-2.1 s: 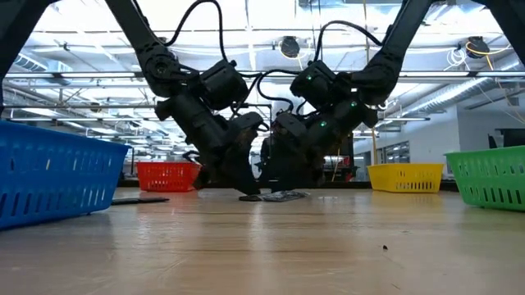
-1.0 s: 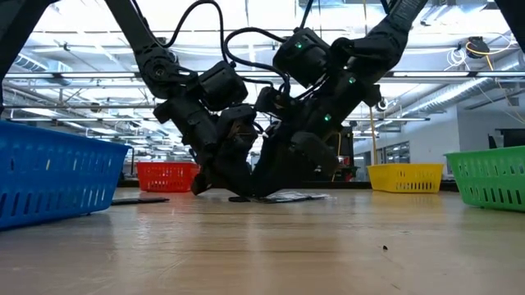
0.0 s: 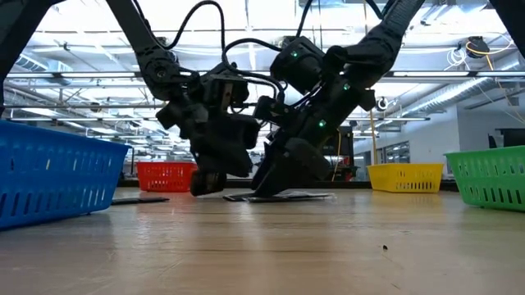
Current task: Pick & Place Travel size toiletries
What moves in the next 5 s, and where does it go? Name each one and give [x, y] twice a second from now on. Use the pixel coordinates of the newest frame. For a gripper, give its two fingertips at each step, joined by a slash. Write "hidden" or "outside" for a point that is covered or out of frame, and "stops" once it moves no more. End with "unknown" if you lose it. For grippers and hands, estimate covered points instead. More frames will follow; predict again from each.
black handled comb: [256, 197] [256, 197] [256, 197] [265, 195] [267, 192] [264, 173] [260, 150] [262, 140] [265, 133] [267, 125] [267, 126]
comb in clear wrapper: [291, 197] [291, 197] [291, 197] [296, 197] [298, 197] [301, 197] stops
robot's left gripper: [248, 174]/[250, 167] [217, 184]/[221, 178] [228, 203]/[239, 184] [248, 211]/[259, 188] [257, 197]/[265, 171] [247, 200]/[255, 175] [246, 158]/[250, 134] [246, 138]/[249, 119] [242, 147]/[242, 136] [249, 142]/[249, 138] [250, 140]/[250, 140]
robot's right gripper: [269, 201]/[265, 190] [272, 203]/[267, 192] [272, 202]/[267, 191] [274, 204]/[268, 194] [272, 202]/[268, 194] [270, 198]/[269, 198] [263, 163]/[263, 163] [256, 132]/[256, 132] [251, 124]/[251, 124] stops

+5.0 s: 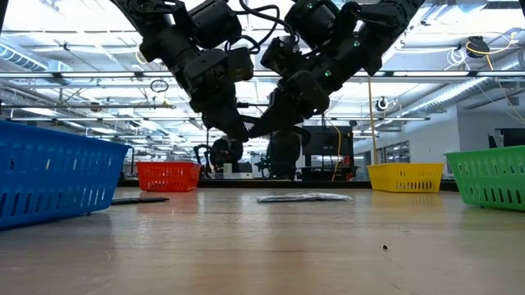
black handled comb: [267, 125] [257, 122] [220, 118] [177, 137] [167, 154] [166, 162] hidden hidden hidden hidden hidden
robot's left gripper: [250, 140]/[250, 140] [242, 138]/[242, 138] [208, 124]/[208, 124] [157, 135]/[157, 135] [151, 156]/[151, 156] [148, 154]/[156, 158] [145, 152]/[160, 159] [156, 144]/[171, 150] [211, 113]/[224, 114] [255, 84]/[267, 78] [239, 79]/[247, 69]
robot's right gripper: [251, 124]/[251, 125] [259, 121]/[259, 122] [282, 73]/[285, 78] [301, 69]/[305, 74] [297, 63]/[302, 69] [298, 64]/[302, 69] [298, 64]/[302, 69] [298, 64]/[302, 70] [303, 102]/[301, 105] [308, 184]/[298, 179] [321, 196]/[310, 192]

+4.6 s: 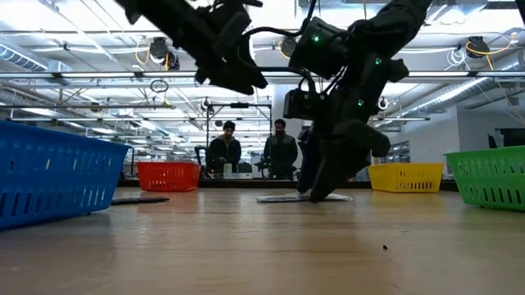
comb in clear wrapper: [304, 197] [304, 197] [302, 197] [293, 189] [274, 167] [258, 146] [253, 138] [250, 132] [247, 128] [245, 126] [239, 123]
robot's left gripper: [257, 92]/[268, 85] [224, 67]/[230, 55] [197, 55]/[200, 40] [196, 58]/[199, 44] [195, 61]/[199, 46] [210, 94]/[214, 75] [223, 118]/[229, 101] [226, 121]/[231, 105] [231, 142]/[238, 126] [234, 137]/[237, 129] [236, 136]/[236, 136]
robot's right gripper: [310, 191]/[300, 185] [320, 195]/[311, 193] [317, 195]/[314, 194] [307, 190]/[307, 190] [281, 145]/[281, 145] [267, 127]/[267, 127] [265, 120]/[265, 120] [261, 114]/[261, 114] [258, 110]/[258, 110] stops

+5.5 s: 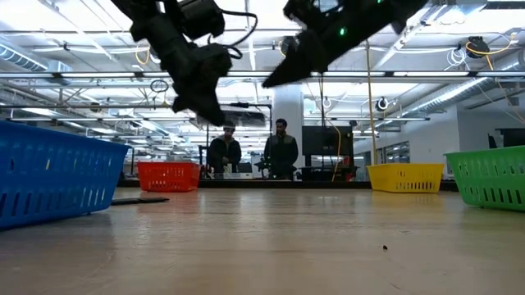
comb in clear wrapper: [231, 118] [209, 121] [187, 127] [173, 143] [168, 153] hidden hidden hidden hidden hidden hidden
robot's left gripper: [225, 125]/[225, 125] [199, 116]/[199, 116] [188, 132]/[188, 132] [172, 148]/[172, 148] [170, 151]/[172, 150] [176, 133]/[188, 126] [160, 110]/[163, 94] [154, 174]/[155, 161] [148, 188]/[148, 188] [149, 210]/[149, 209] [177, 171]/[177, 171]
robot's right gripper: [267, 82]/[272, 82] [306, 59]/[311, 65] [319, 63]/[325, 69] [318, 60]/[324, 66] [318, 58]/[324, 65] [316, 58]/[322, 65] [310, 62]/[316, 69] [309, 58]/[315, 66] stops

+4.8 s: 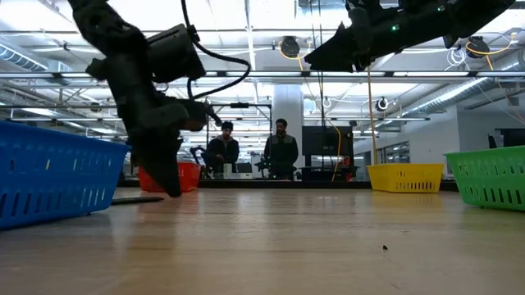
flat black comb: [130, 201] [130, 201] [130, 201] [141, 199] [144, 197] [151, 196] [168, 196] [161, 197] [177, 197] [199, 198] [199, 198]
robot's left gripper: [182, 198]/[182, 198] [134, 180]/[134, 180] [114, 205]/[114, 205] [155, 204]/[155, 204] [131, 173]/[131, 173] [137, 198]/[137, 198] [184, 199]/[184, 199] [162, 178]/[162, 178] [156, 204]/[156, 204] [217, 182]/[217, 182] [186, 184]/[197, 171]
robot's right gripper: [308, 56]/[314, 64] [309, 56]/[314, 64] [308, 56]/[314, 64] [308, 56]/[314, 63] [309, 56]/[314, 64] [308, 55]/[314, 63] [309, 57]/[314, 65] [309, 57]/[314, 65] [308, 56]/[314, 64] [309, 56]/[314, 64] [297, 95]/[297, 99]

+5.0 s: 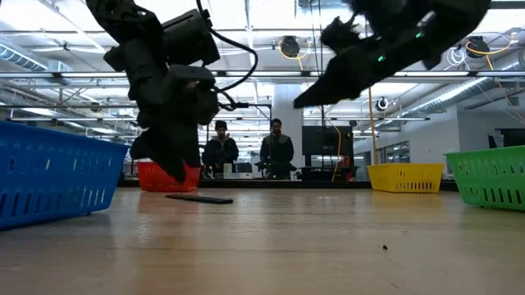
flat black comb: [199, 198] [209, 199] [237, 199] [237, 200] [240, 201] [298, 197] [343, 194] [339, 194] [335, 195] [333, 195] [325, 196]
robot's left gripper: [186, 184]/[197, 171] [162, 202]/[193, 187] [237, 215]/[264, 190] [230, 214]/[248, 181] [249, 196]/[263, 154] [262, 165]/[267, 108] [271, 176]/[285, 142] [275, 170]/[290, 139] [271, 175]/[288, 146] stops
robot's right gripper: [297, 95]/[297, 99] [260, 174]/[258, 170] [255, 189]/[254, 182] [260, 193]/[258, 186] [261, 194]/[259, 187] [259, 193]/[258, 185] [297, 161]/[300, 153] [336, 191]/[346, 184] [313, 184]/[327, 191] [329, 175]/[338, 180] [355, 193]/[365, 196]

